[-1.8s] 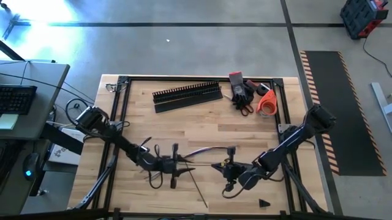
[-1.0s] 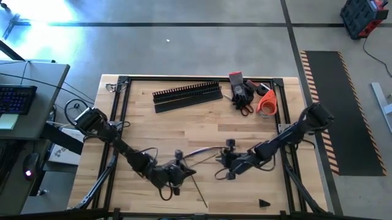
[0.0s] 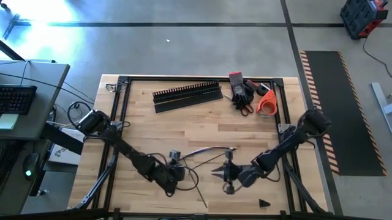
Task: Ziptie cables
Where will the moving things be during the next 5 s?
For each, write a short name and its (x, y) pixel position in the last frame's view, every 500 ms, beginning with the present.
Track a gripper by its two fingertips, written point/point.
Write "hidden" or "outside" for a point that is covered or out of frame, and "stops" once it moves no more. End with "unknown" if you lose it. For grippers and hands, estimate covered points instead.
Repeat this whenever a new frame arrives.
black zip tie: (213, 159) (214, 158) (228, 168) (235, 173) (236, 174) (236, 174) (236, 175) (232, 174) (224, 173) (216, 172) (214, 163)
robot's left gripper: (185, 169)/(185, 171) (194, 175)/(194, 175) (200, 184)/(200, 184) (202, 179)/(202, 179) (201, 178)/(201, 178) (203, 174)/(203, 175) (217, 155)/(216, 160) (215, 143)/(214, 151) (212, 148)/(212, 148) (217, 154)/(217, 154) (217, 154)/(216, 159)
robot's right gripper: (212, 174)/(212, 172) (218, 180)/(218, 179) (218, 178)/(218, 177) (222, 200)/(222, 199) (230, 211)/(229, 206) (233, 214)/(230, 206) (229, 209)/(229, 208) (227, 218)/(227, 218) outside (216, 208)/(216, 208) (209, 191)/(209, 191)

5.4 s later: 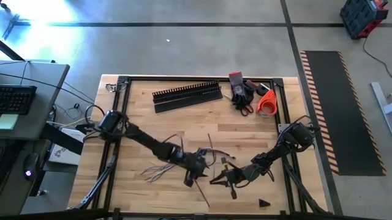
robot's left gripper: (210, 170)/(208, 176) (214, 170)/(214, 175) (215, 175)/(215, 175) (214, 174)/(213, 174) (216, 168)/(215, 173) (216, 168)/(215, 172) (215, 170)/(215, 170) (212, 170)/(212, 170) stops
robot's right gripper: (210, 183)/(210, 183) (210, 181)/(210, 181) (209, 180)/(209, 180) (210, 176)/(210, 175) (212, 173)/(212, 173) (209, 173)/(209, 173) (209, 172)/(209, 172) (209, 173)/(210, 167) (211, 174)/(212, 165) (204, 171)/(204, 170) (212, 137)/(214, 134)

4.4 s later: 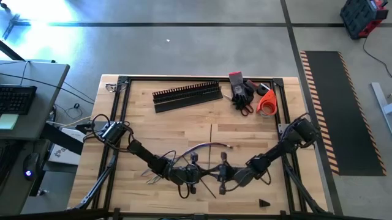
robot's left gripper: (210, 172)/(210, 172) (210, 170)/(210, 170) (210, 170)/(210, 170) (210, 170)/(210, 170) (210, 169)/(210, 169) (207, 154)/(207, 154) (210, 147)/(210, 147) (202, 162)/(200, 166) (215, 163)/(214, 170) (213, 166)/(211, 172) (213, 163)/(212, 166)
robot's right gripper: (205, 172)/(205, 172) (209, 143)/(211, 141) (209, 126)/(213, 122) (207, 130)/(209, 126) (208, 134)/(208, 133) (207, 134)/(207, 134) (212, 133)/(212, 133) stops

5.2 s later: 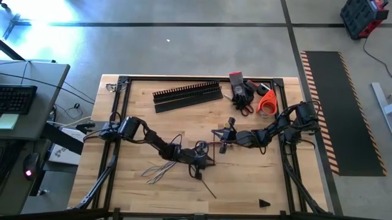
robot's left gripper: (213, 161)/(213, 163) (212, 155)/(212, 155) (212, 151)/(212, 151) (213, 150)/(213, 150) (213, 150)/(213, 150) (213, 151)/(213, 151) stops
robot's right gripper: (211, 131)/(211, 131) (211, 134)/(211, 134) (211, 134)/(211, 134) (212, 136)/(212, 136) (211, 139)/(211, 139) (211, 139)/(211, 139) (211, 141)/(211, 141) stops

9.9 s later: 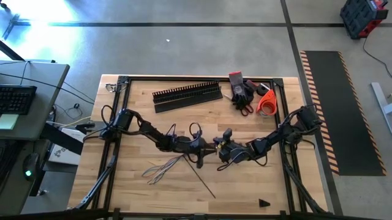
robot's left gripper: (216, 149)/(216, 150) (217, 147)/(217, 147) (217, 149)/(217, 149) (211, 146)/(211, 146) stops

